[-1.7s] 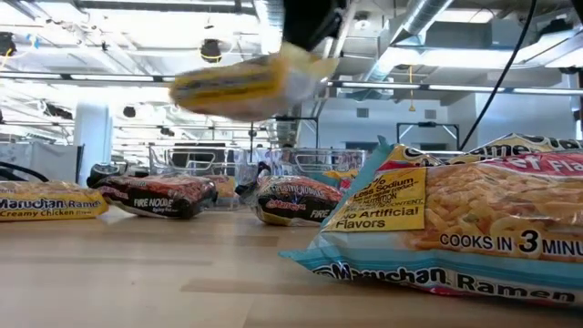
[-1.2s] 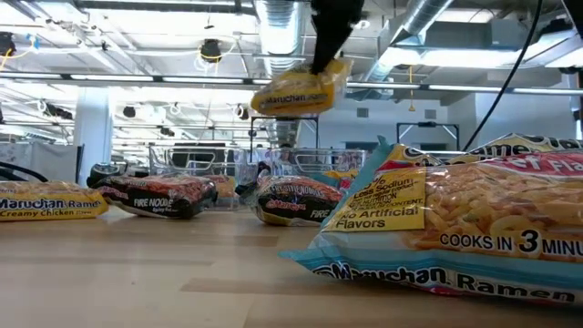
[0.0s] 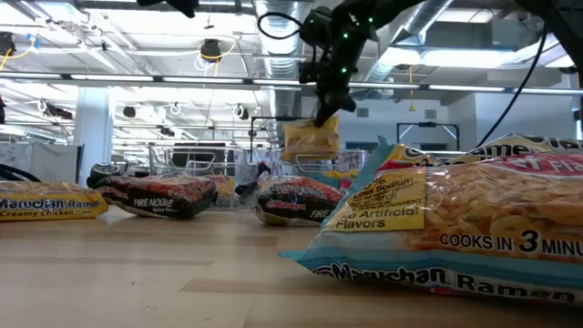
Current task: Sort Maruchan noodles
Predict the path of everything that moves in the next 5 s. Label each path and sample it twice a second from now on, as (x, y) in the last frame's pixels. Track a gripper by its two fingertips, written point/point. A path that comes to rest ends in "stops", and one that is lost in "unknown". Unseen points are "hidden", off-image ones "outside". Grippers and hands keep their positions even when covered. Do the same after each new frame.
yellow Maruchan ramen packet: (311, 141) (312, 155) (312, 163) (312, 169) (314, 177) stops
robot's left gripper: (194, 17)/(198, 9) (196, 25)/(199, 18) (202, 33)/(206, 28) (202, 35)/(205, 30) (201, 36)/(204, 31) (199, 37)/(203, 33) (199, 39)/(206, 31) (188, 64)/(192, 55) (162, 99)/(167, 91) (151, 124)/(161, 117) (153, 136)/(167, 130)
robot's right gripper: (315, 124)/(315, 124) (315, 141)/(315, 141) (317, 156)/(316, 156) (315, 162)/(315, 160) (319, 162)/(318, 157) (310, 126)/(311, 121) (322, 73)/(324, 70) (334, 35)/(337, 35) (336, 21)/(341, 23) (337, 13)/(343, 17) (335, 3)/(342, 9)

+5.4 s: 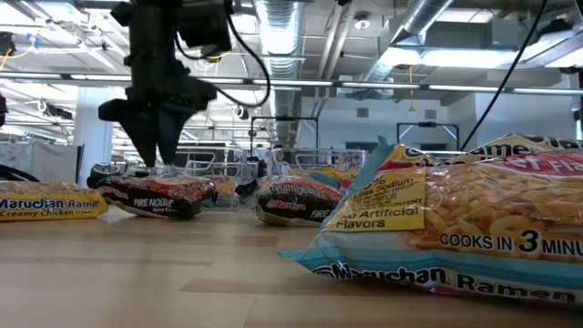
black Fire Noodle packet: (156, 196) (155, 197) (158, 187) (169, 159) (180, 132) (191, 77) (196, 59) (196, 60) (196, 61) (200, 57) (202, 56)
robot's left gripper: (153, 165)/(168, 162) (144, 191)/(161, 192) (149, 193)/(152, 194) (150, 177)/(150, 177) (177, 113)/(177, 113) (182, 59)/(182, 59) (186, 42)/(186, 42) (186, 40)/(186, 40) (188, 42)/(188, 42) (195, 35)/(195, 35) (196, 36)/(196, 36)
robot's right gripper: (335, 1)/(342, 7) (343, 5)/(349, 10) (343, 5)/(349, 10) (343, 5)/(349, 10) outside/(347, 2) outside outside (251, 2)/(273, 33) (242, 20)/(262, 50) (242, 18)/(260, 48) (248, 19)/(266, 50)

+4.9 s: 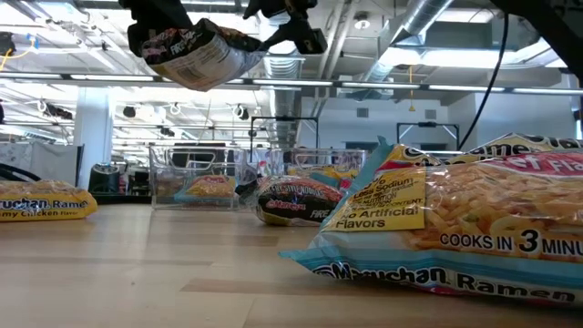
black Fire Noodle packet: (201, 56) (203, 58) (202, 63) (197, 67) (230, 70) (290, 75) (326, 72) (334, 75) (379, 109) (404, 137) (419, 153)
robot's left gripper: (196, 35)/(196, 35) (196, 36)/(196, 36) (198, 35)/(198, 35) (201, 35)/(201, 35) (199, 22)/(199, 22) (197, 2)/(197, 2) (192, 5)/(192, 5) (192, 8)/(192, 8) (193, 17)/(193, 17) (193, 22)/(193, 22) (193, 22)/(193, 22)
robot's right gripper: (247, 17)/(265, 48) (231, 3)/(241, 34) (213, 38)/(220, 59) (207, 57)/(208, 59) (236, 68)/(236, 68) (303, 64)/(303, 64) (336, 62)/(336, 62) (342, 65)/(342, 66) (385, 99)/(385, 99) (411, 125)/(411, 125) (416, 147)/(415, 147)

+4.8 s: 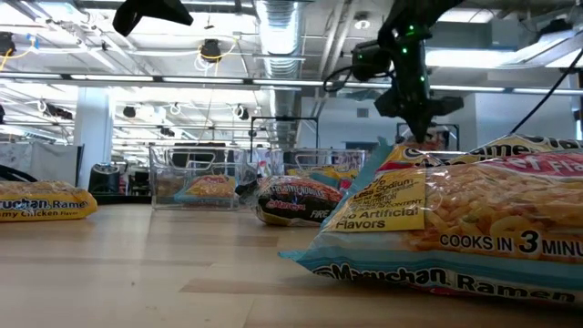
robot's left gripper: (193, 22)/(193, 22) (193, 22)/(193, 22) (193, 22)/(193, 22) (193, 22)/(193, 22) (194, 21)/(194, 21) (194, 21)/(194, 21) (192, 23)/(192, 23) (187, 28)/(193, 22) (199, 7)/outside outside outside
robot's right gripper: (421, 141)/(420, 141) (408, 157)/(408, 157) (403, 163)/(401, 163) (406, 165)/(400, 162) (411, 163)/(402, 159) (414, 164)/(406, 159) (416, 162)/(408, 158) (415, 150)/(407, 145) (390, 116)/(388, 110) (383, 83)/(385, 79) (382, 48)/(386, 52)

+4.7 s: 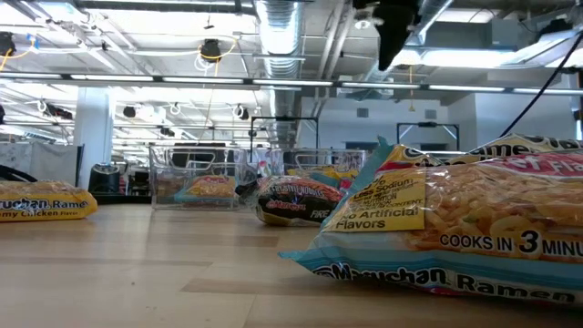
blue-edged Maruchan beef ramen packet: (469, 220) (469, 220) (469, 220) (469, 220) (469, 220) (469, 221) (470, 221) (470, 222) (472, 225) (475, 217) (470, 179)
robot's right gripper: (380, 71)/(383, 69) (391, 27)/(398, 38) outside outside outside/(504, 9) (561, 54)/(537, 122) (466, 90)/(473, 140) (464, 97)/(468, 145) (536, 166)/(522, 203) outside/(573, 231) (534, 164)/(534, 165)

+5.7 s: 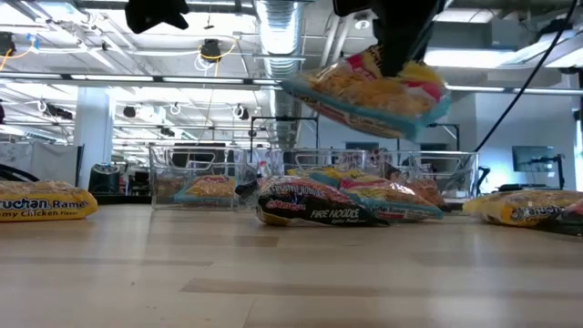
blue-edged Maruchan beef ramen packet: (369, 95) (348, 110) (331, 120) (323, 120) (321, 115) (323, 105) (324, 99) (322, 98) (320, 98) (320, 100) (314, 102)
robot's left gripper: (188, 26)/(189, 14) (199, 58)/(206, 46) (253, 73)/(261, 56) (284, 89)/(292, 71) (292, 96)/(300, 77) (296, 93)/(302, 74) (296, 94)/(302, 75) (296, 87)/(301, 67) (297, 91)/(302, 75) (302, 80)/(302, 79) (299, 82)/(299, 82)
robot's right gripper: (389, 75)/(389, 76) (364, 96)/(364, 96) (346, 110)/(346, 110) (334, 111)/(334, 111) (327, 108)/(327, 108) (323, 101)/(323, 101) (330, 89)/(330, 90) (323, 89)/(322, 89) stops

